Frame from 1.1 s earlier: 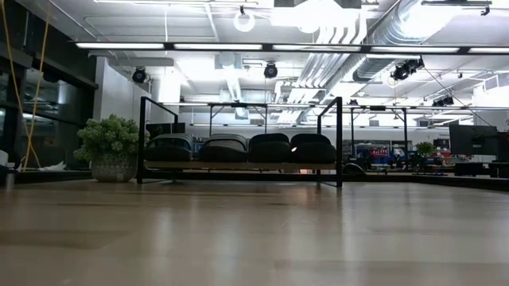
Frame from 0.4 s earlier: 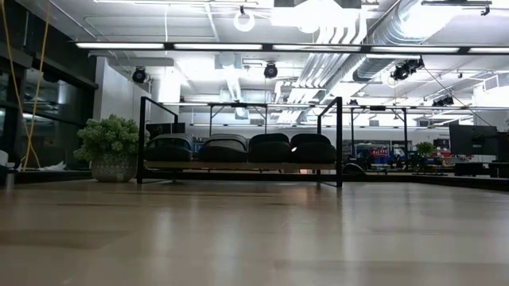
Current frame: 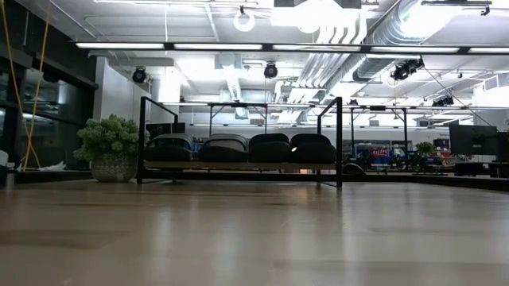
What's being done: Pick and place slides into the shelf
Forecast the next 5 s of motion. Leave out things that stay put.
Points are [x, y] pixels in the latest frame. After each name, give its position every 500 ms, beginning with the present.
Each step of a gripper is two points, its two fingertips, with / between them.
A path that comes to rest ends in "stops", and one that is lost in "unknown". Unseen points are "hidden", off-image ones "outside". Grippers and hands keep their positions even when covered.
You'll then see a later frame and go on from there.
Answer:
robot's left gripper: outside outside outside outside outside [114, 3]/outside [116, 13]/outside [117, 18]/outside [122, 51]/[101, 34] [123, 53]/[101, 38] [124, 60]/[103, 47]
robot's right gripper: outside outside outside outside outside outside outside outside/[404, 20] [423, 53]/[400, 66] stops

